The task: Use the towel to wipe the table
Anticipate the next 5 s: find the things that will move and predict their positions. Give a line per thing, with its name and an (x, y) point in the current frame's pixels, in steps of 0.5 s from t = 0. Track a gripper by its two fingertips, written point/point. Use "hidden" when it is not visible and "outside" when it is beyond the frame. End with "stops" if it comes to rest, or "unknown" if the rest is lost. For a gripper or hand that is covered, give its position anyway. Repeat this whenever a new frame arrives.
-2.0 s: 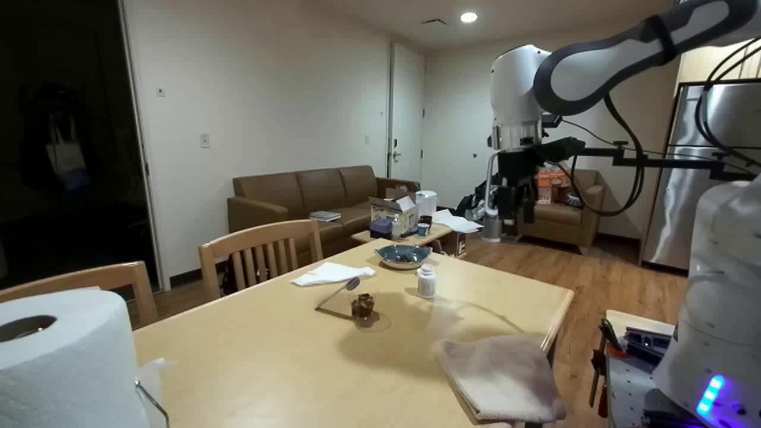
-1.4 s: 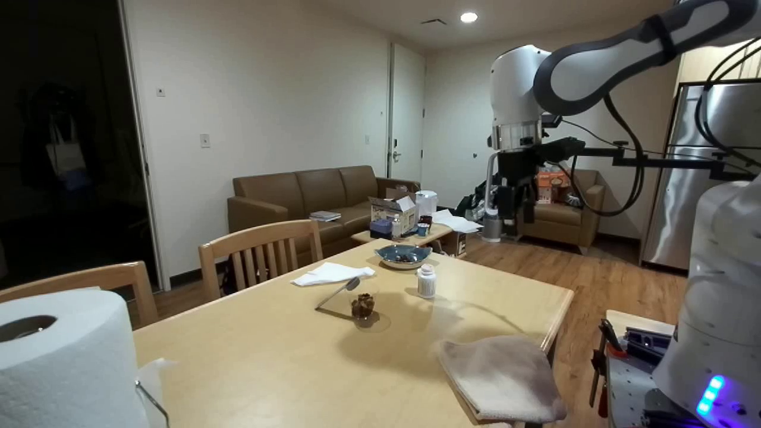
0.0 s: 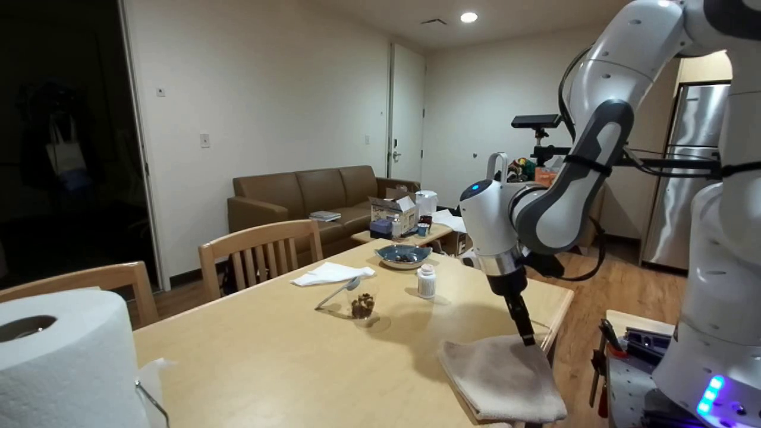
beige towel: (502, 377) (502, 377) (502, 377) (502, 377) (502, 377) (499, 384) (497, 388) (494, 372) (491, 355) (500, 342) (505, 328)
gripper: (519, 316)/(529, 342) (520, 315)/(529, 341) (529, 324)/(534, 340) (535, 328)/(538, 335) (531, 322)/(536, 336) (497, 331)/(514, 358) (495, 352)/(512, 370) (502, 357)/(507, 362) (499, 327)/(500, 328) (515, 309)/(516, 310) (525, 319)/(525, 320)

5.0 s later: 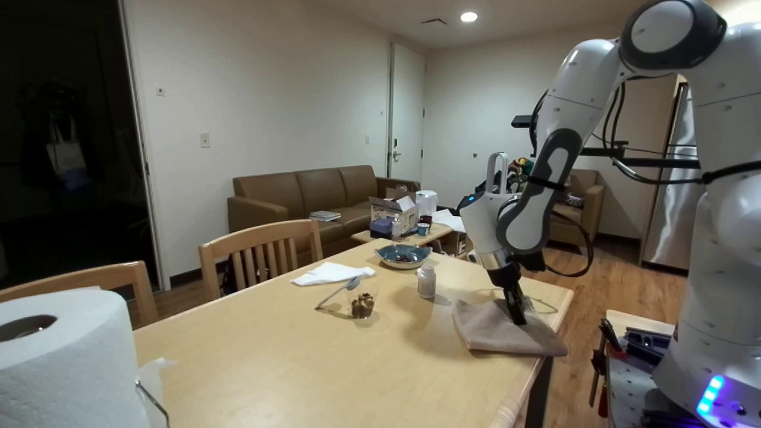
beige towel: (505, 328) (496, 310) (498, 298) stops
gripper: (525, 319)/(525, 320) (523, 308)/(523, 309) (521, 290)/(520, 290) (524, 281)/(523, 281) (524, 292)/(518, 296) (526, 291)/(515, 297) (526, 288)/(513, 296) (518, 271)/(504, 284) (517, 271)/(504, 283) (515, 266)/(502, 279) (518, 278)/(505, 291)

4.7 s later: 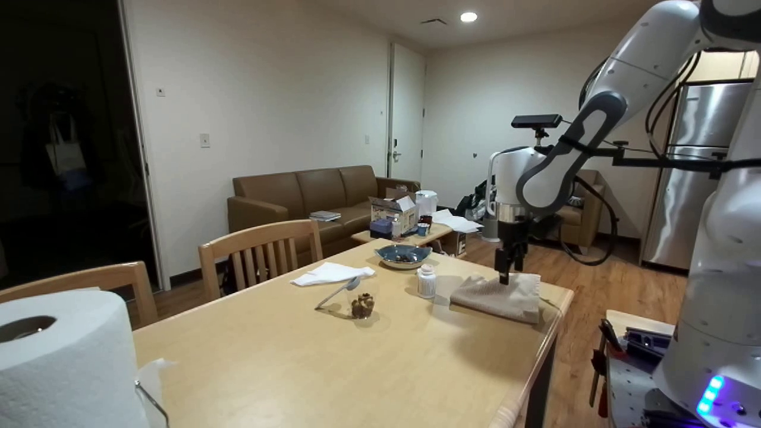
beige towel: (499, 297) (497, 297) (495, 295) (493, 292) (490, 292) (492, 292) (498, 300) (497, 305) (488, 309) (478, 316) (479, 316)
gripper: (518, 270)/(505, 283) (511, 283)/(499, 296) (502, 295)/(495, 305) (495, 300)/(493, 303) (489, 298)/(488, 299) (492, 292)/(492, 293) (500, 308)/(500, 309) (499, 314)/(499, 315) (490, 318)/(490, 319) (478, 326)/(479, 327) (475, 325)/(477, 327)

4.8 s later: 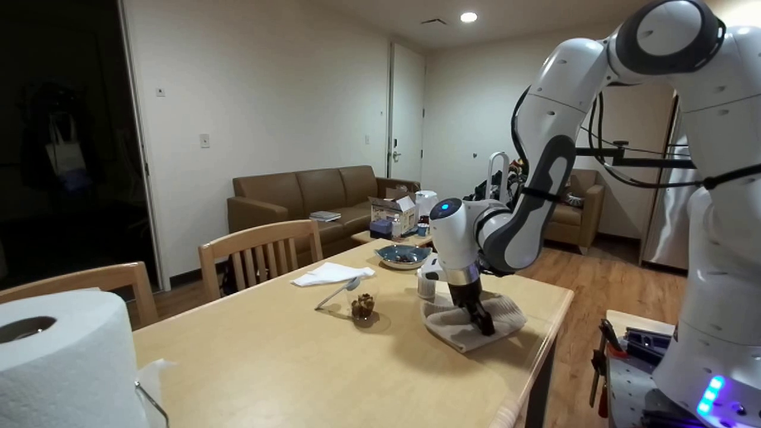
beige towel: (473, 320) (487, 311) (500, 302) (503, 299) (498, 304) (490, 314) (483, 327) (478, 330) (488, 318) (512, 303) (519, 299)
gripper: (475, 326)/(476, 328) (481, 320)/(482, 321) (501, 306)/(501, 308) (506, 305)/(506, 306) (500, 309)/(501, 310) (493, 321)/(494, 322) (485, 333)/(486, 334) (479, 335)/(481, 336) (491, 322)/(492, 323) (519, 306)/(519, 307) (524, 306)/(525, 307)

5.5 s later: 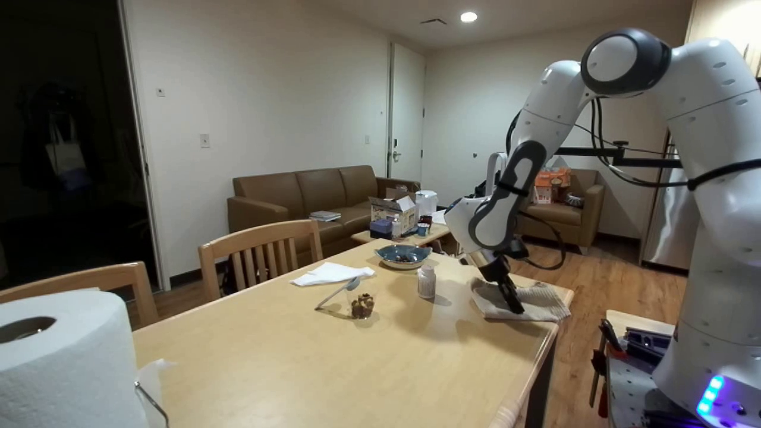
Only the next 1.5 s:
beige towel: (518, 301) (500, 303) (489, 306) (489, 307)
gripper: (523, 309)/(524, 313) (501, 303)/(501, 315) (483, 288)/(482, 305) (477, 273)/(474, 288)

